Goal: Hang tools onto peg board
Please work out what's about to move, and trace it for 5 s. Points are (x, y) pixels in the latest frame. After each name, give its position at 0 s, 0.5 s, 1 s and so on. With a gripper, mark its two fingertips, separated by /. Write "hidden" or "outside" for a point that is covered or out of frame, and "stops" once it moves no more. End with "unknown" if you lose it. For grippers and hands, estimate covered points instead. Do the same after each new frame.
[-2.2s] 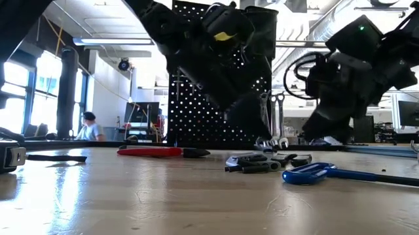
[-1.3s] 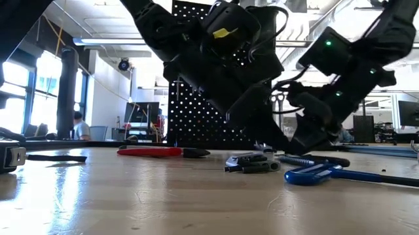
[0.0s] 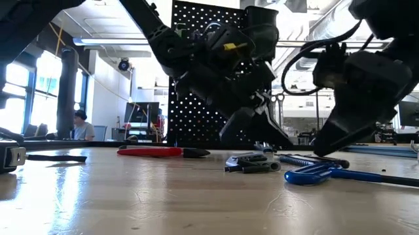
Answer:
black-handled wire stripper: (310, 161) (310, 161) (307, 161) (304, 161) (304, 160) (305, 160) (310, 160) (314, 161) (317, 161) (320, 161) (326, 162)
robot's left gripper: (292, 137)/(292, 138) (285, 162)/(285, 162) (282, 149)/(282, 149) (280, 140)/(280, 140) (285, 136)/(285, 136) (267, 142)/(267, 142) (261, 154)/(261, 154) (266, 168)/(266, 168) (268, 167)/(268, 167) (270, 166)/(270, 166) (266, 148)/(266, 148)
robot's right gripper: (316, 145)/(317, 153) (330, 166)/(330, 158) (340, 152)/(340, 145) (322, 134)/(317, 130) (309, 155)/(306, 147) (324, 162)/(318, 151) (330, 140)/(325, 134) (334, 151)/(334, 153) (331, 172)/(335, 172) (330, 178)/(331, 176) (335, 170)/(334, 167)

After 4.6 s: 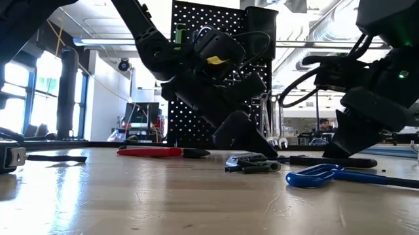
black-handled wire stripper: (321, 161) (327, 162) (331, 162) (330, 162) (326, 162) (313, 161) (301, 161) (290, 160) (280, 159) (272, 159) (268, 158)
gray metal clamp: (253, 163) (253, 163) (253, 163) (253, 163) (253, 163) (253, 163) (253, 163) (250, 163) (245, 163) (240, 163) (238, 163)
robot's left gripper: (271, 165)/(271, 165) (264, 141)/(264, 141) (249, 135)/(249, 135) (259, 137)/(258, 137) (263, 149)/(263, 149) (260, 147)/(260, 147) (268, 137)/(268, 137) (255, 146)/(255, 146) (245, 143)/(245, 144) (254, 133)/(255, 133) (254, 136)/(255, 135)
robot's right gripper: (332, 178)/(332, 176) (336, 165)/(335, 163) (330, 145)/(330, 145) (364, 132)/(364, 132) (344, 151)/(344, 151) (330, 135)/(330, 135) (340, 171)/(340, 171) (288, 158)/(288, 158) (291, 124)/(291, 124) (295, 139)/(295, 139) (293, 163)/(293, 163)

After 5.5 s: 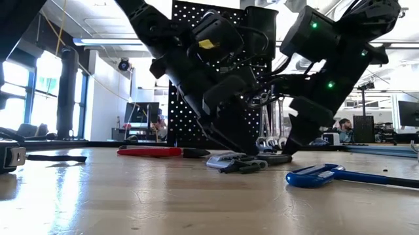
black-handled wire stripper: (265, 158) (271, 159) (264, 157) (261, 156) (260, 156) (259, 156) (260, 150) (262, 145) (248, 91) (215, 10) (190, 2)
robot's left gripper: (251, 150)/(257, 148) (258, 155)/(267, 152) (233, 158)/(240, 160) (236, 134)/(240, 136) (234, 152)/(237, 152) (232, 160)/(232, 162) (235, 146)/(235, 148) (239, 133)/(238, 135) (238, 116)/(237, 119) (224, 53)/(224, 55) outside
robot's right gripper: (291, 165)/(291, 165) (290, 164)/(290, 164) (295, 166)/(295, 166) (298, 167)/(298, 167) (297, 166)/(297, 166) (295, 166)/(295, 166) (296, 140)/(296, 140) (307, 101)/(307, 101) (311, 95)/(310, 100) (324, 65)/(324, 71) (326, 48)/(326, 54)

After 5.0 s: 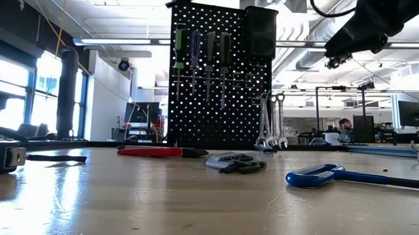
black-handled wire stripper: (190, 2) hidden hidden (211, 12) (224, 30) (229, 35) (236, 42) (245, 51) (259, 55) (273, 55) (279, 42)
robot's left gripper: outside outside outside (193, 7)/(191, 9) (207, 24)/(204, 27) (211, 28)/(207, 31) (213, 28)/(209, 31) (218, 40)/(217, 42) (243, 61)/(245, 64) (257, 52)/(260, 53) (261, 43)/(264, 45)
robot's right gripper: (326, 48)/(326, 54) (326, 20)/(325, 30) (329, 16)/(327, 28) (329, 13)/(325, 28) (310, 16)/(306, 33) (277, 27)/(274, 44) (262, 26)/(259, 44) (296, 36)/(293, 50) (333, 55)/(331, 64) (325, 71)/(323, 81) (310, 23)/(309, 34)

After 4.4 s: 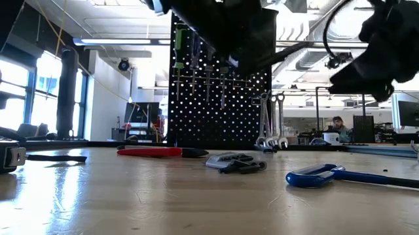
black-handled wire stripper: (272, 58) (278, 45) (284, 46) (291, 51) (295, 51) (302, 58) (304, 69) (298, 77) (291, 84) (287, 87) (287, 86)
robot's left gripper: (253, 56)/(255, 57) (260, 45)/(264, 46) (264, 40)/(267, 41) (265, 39)/(267, 40) (270, 55)/(271, 55) (283, 66)/(285, 60) (280, 64)/(281, 56) (287, 84)/(290, 76) (283, 88)/(286, 82) (280, 98)/(287, 96) (279, 96)/(288, 93)
robot's right gripper: (331, 80)/(329, 89) (313, 27)/(312, 38) (300, 13)/(300, 24) (296, 18)/(296, 19) (296, 13)/(296, 14) (298, 12)/(298, 12) (297, 32)/(297, 32) (289, 40)/(289, 40) (277, 55)/(277, 55) (273, 59)/(273, 59) (274, 56)/(274, 56)

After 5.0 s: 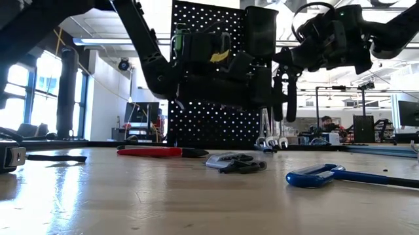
black-handled wire stripper: (287, 86) (282, 87) (278, 89) (274, 91) (270, 92) (265, 94) (260, 95) (258, 97) (258, 101) stops
robot's left gripper: (279, 96)/(288, 93) (285, 96)/(289, 95) (283, 96)/(284, 96) (274, 95)/(275, 95) (269, 101)/(270, 101) (257, 106)/(258, 106) (259, 107)/(260, 107) (252, 111)/(259, 110) (253, 113)/(265, 112) (260, 115)/(273, 113) (274, 114)/(289, 114)
robot's right gripper: (274, 56)/(274, 56) (269, 58)/(269, 58) (272, 61)/(271, 63) (276, 57)/(272, 63) (277, 60)/(274, 67) (276, 66)/(274, 72) (276, 68)/(274, 73) (276, 67)/(274, 73) (282, 59)/(279, 65) (295, 50)/(291, 57) (301, 47)/(295, 56)

